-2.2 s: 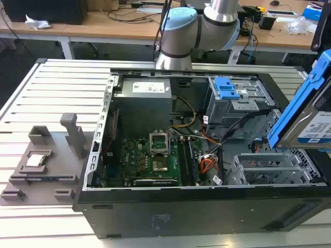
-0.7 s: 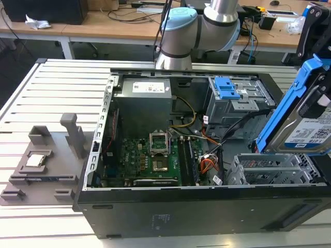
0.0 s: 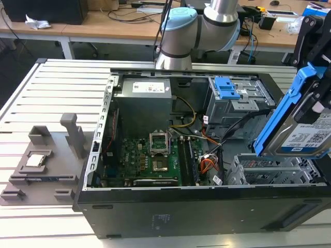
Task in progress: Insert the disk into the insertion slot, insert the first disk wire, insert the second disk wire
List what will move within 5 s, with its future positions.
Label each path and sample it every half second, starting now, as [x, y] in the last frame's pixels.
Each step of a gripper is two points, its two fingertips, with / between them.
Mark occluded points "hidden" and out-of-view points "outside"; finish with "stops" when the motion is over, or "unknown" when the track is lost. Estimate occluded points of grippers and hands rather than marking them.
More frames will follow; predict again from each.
hard disk in blue caddy: [314, 115] [312, 119] [309, 122] [307, 125] [306, 127] [304, 130] [302, 132] [300, 133] [299, 134] [296, 133] [293, 133]
gripper: [294, 105]/[304, 119] [291, 109]/[301, 123] [288, 113]/[298, 127] [287, 115]/[296, 129] [285, 119]/[294, 133] [283, 122]/[292, 136] [281, 124]/[290, 138] [280, 126]/[288, 140] [278, 125]/[287, 139] [275, 120]/[282, 133] [273, 122]/[280, 135]

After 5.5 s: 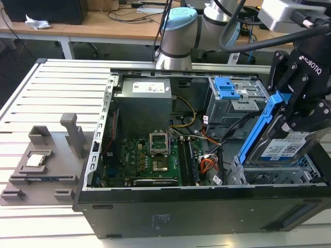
hard disk in blue caddy: [290, 132] [287, 134] [285, 137] [283, 141] [277, 149] [272, 158] [266, 166] [262, 173] [258, 178] stops
gripper: [270, 123]/[278, 136] [268, 126]/[276, 139] [267, 129]/[274, 142] [264, 133]/[271, 146] [263, 135]/[270, 148] [262, 137]/[268, 150] [262, 137]/[268, 150] [261, 135]/[269, 152] [261, 136]/[269, 151] [265, 143]/[265, 144] [266, 143]/[266, 144]

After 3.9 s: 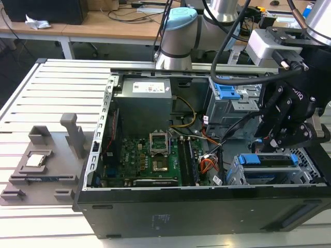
gripper: [261, 135]/[269, 152] [264, 143]/[265, 144] [265, 143]/[265, 144] [271, 145]/[271, 145] [279, 146]/[279, 147] [280, 146]/[280, 147] [280, 146]/[280, 147] [280, 146]/[280, 147] [277, 142]/[282, 151] [278, 140]/[285, 152] [285, 137]/[292, 149]

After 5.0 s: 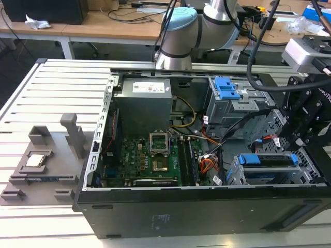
gripper: [285, 137]/[292, 149] [288, 134]/[295, 146] [291, 130]/[298, 142] [291, 131]/[300, 142] [292, 131]/[301, 142] [289, 129]/[298, 139] [289, 129]/[298, 139] [290, 131]/[299, 141] [290, 133]/[300, 142] [294, 137]/[297, 139] [294, 137]/[297, 140]

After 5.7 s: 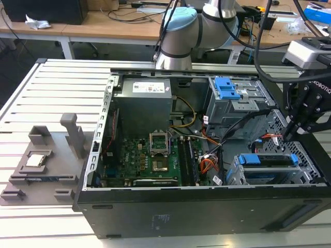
red-orange power wire with black connector: [275, 136] [273, 138] [272, 139] [272, 139] [271, 139] [271, 139] [272, 140] [273, 143] stops
gripper: [291, 136]/[293, 138] [288, 140]/[290, 143] [287, 141]/[289, 144] [286, 141]/[289, 144] [285, 140]/[287, 143] [285, 140]/[287, 143] [286, 142]/[288, 145] [288, 146]/[290, 149] [289, 148]/[291, 151] [289, 149]/[291, 152] [287, 147]/[289, 150]

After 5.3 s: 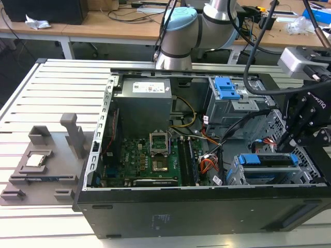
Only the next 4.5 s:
gripper: [286, 146]/[287, 149] [284, 149]/[285, 152] [282, 149]/[284, 152] [282, 151]/[284, 154] [281, 152]/[283, 155] [281, 154]/[282, 157] [279, 152]/[283, 158] [284, 146]/[287, 152] [291, 142]/[291, 142] [292, 141]/[292, 141]

